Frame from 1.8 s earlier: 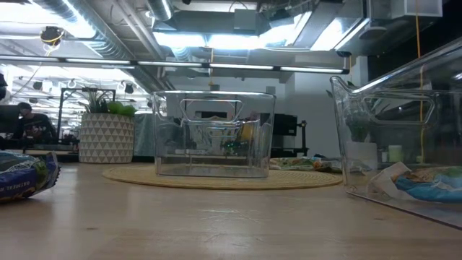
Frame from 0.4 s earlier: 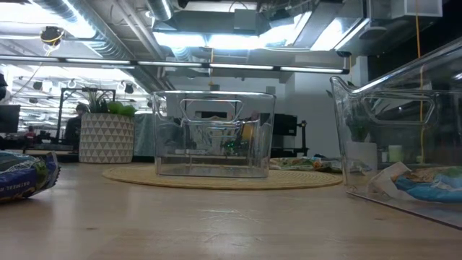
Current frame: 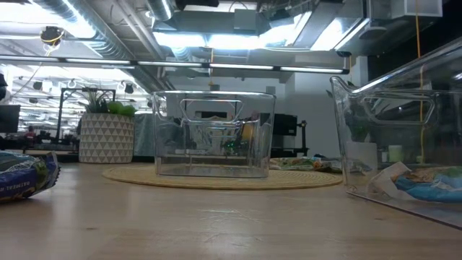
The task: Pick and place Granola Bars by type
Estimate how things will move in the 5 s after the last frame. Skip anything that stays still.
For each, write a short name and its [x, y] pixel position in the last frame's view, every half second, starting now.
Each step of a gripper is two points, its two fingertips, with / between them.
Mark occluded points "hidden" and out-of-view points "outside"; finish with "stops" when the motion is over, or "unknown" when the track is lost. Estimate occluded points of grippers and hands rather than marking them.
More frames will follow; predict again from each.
granola bar with pale wrapper end: hidden hidden [449, 13] hidden hidden hidden hidden [456, 189] stops
robot's left gripper: [218, 5]/outside [216, 8]/[217, 1] [213, 13]/[213, 6] [213, 13]/[213, 6] [213, 13]/[213, 6] [202, 25]/[202, 19] [170, 43]/[169, 36] [161, 35]/[160, 26] [144, 12]/outside [107, 14]/outside outside
robot's right gripper: outside outside outside outside outside outside [461, 78]/[445, 89] [348, 37]/[345, 45] outside/[314, 11] outside outside

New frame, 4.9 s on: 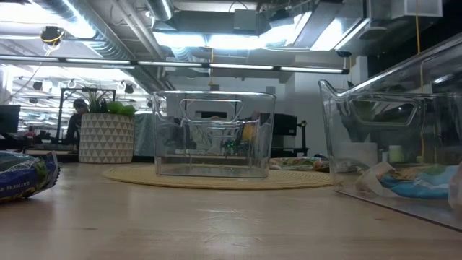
purple granola bar: [26, 178] [25, 177] [24, 176] [19, 172] [17, 171] [23, 176] [35, 166] [75, 131] [134, 75] [179, 25] [173, 3]
robot's left gripper: outside outside outside outside outside outside outside [101, 146]/[106, 146] [175, 93]/[179, 93] [181, 27]/[183, 27] outside
robot's right gripper: outside outside outside outside outside outside outside outside outside outside/[311, 3] outside

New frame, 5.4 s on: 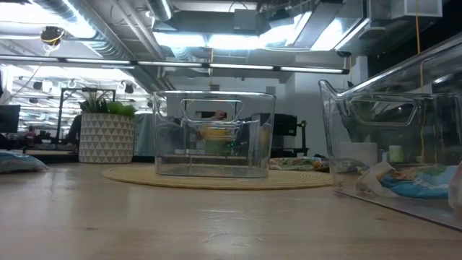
purple granola bar: hidden hidden [237, 19] [242, 46] [236, 89] [216, 121] [210, 136] [212, 145] [214, 153] [215, 159] [215, 159]
clear plastic bin: [214, 134] [214, 134] [214, 134] [214, 134] [214, 134] [214, 134] [214, 134] [211, 134] [206, 133] [201, 133] [201, 133]
robot's left gripper: outside outside [232, 2]/[232, 1] [238, 66]/[239, 66] [226, 95]/[227, 95] [210, 124]/[211, 124] [206, 137]/[207, 137] [205, 152]/[206, 152] [204, 155]/[207, 155] [219, 122]/[224, 119] [190, 73]/[194, 70]
robot's right gripper: outside outside outside outside outside/[308, 4] outside stops

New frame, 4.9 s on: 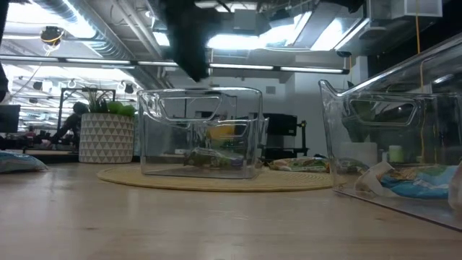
light blue granola bar: [19, 162] [19, 162] [19, 162] [19, 162] [19, 162] [19, 162] [20, 163] [25, 155] [33, 131] [41, 107] [81, 66]
robot's left gripper: [200, 82]/[204, 79] [145, 57]/[150, 54] [101, 74]/[106, 73] [45, 97]/[50, 99] [10, 124]/[17, 128] [0, 142]/[12, 150] outside/[5, 167] outside/[3, 165] outside [26, 136]/[27, 136] [81, 69]/[81, 69]

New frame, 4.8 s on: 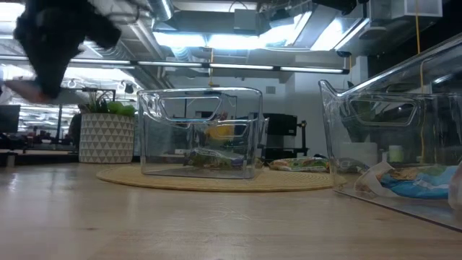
light blue granola bar: [46, 93] [133, 25] [196, 4] hidden hidden hidden hidden hidden hidden hidden hidden
robot's left gripper: [50, 97]/[50, 97] [137, 30]/[138, 30] [202, 4]/[202, 4] outside outside outside outside outside outside outside outside

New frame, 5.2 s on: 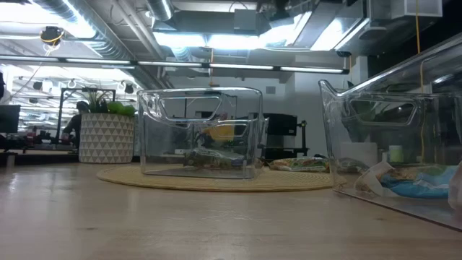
robot's left gripper: outside outside outside outside [213, 8]/[218, 2] [210, 13]/[215, 8] [211, 11]/[216, 5] [212, 7]/outside [212, 6]/outside [200, 17]/[204, 11] [147, 38]/[149, 36]

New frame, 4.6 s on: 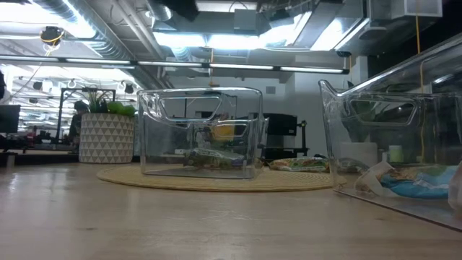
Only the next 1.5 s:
robot's left gripper: [194, 21]/[198, 16] [140, 37]/[142, 34] [114, 28]/[119, 25] [47, 55]/[58, 54]
robot's right gripper: outside [447, 0]/[440, 16] [380, 2]/[377, 11] [343, 4]/[340, 9]

